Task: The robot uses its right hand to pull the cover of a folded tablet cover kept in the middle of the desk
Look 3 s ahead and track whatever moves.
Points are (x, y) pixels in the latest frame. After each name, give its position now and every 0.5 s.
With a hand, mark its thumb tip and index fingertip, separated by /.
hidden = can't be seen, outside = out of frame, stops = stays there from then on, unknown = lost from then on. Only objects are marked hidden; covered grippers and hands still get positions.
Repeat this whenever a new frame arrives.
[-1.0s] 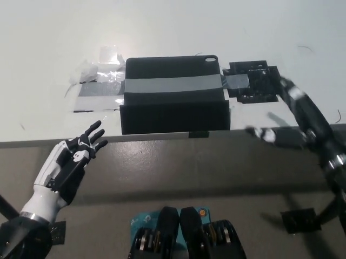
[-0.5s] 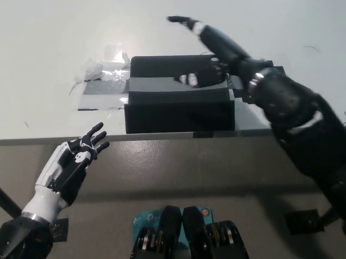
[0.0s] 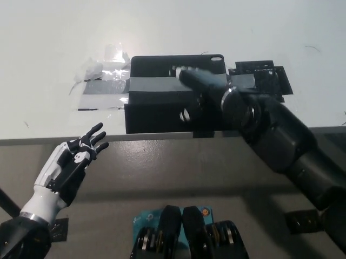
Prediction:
black tablet cover: (179, 94) (178, 94) (182, 94) (180, 94) (180, 102) (179, 114) (181, 113)
left robot hand: (96, 159)/(102, 124) (94, 153)/(101, 118) (95, 148)/(102, 111) (96, 149)/(103, 114) (96, 148)/(102, 112) (94, 143)/(101, 106) (95, 144)/(102, 106)
right robot hand: (181, 118)/(171, 70) (178, 151)/(168, 103) (183, 147)/(182, 98) (173, 139)/(177, 89) (191, 162)/(208, 115) (260, 179)/(273, 141) (291, 159)/(296, 133)

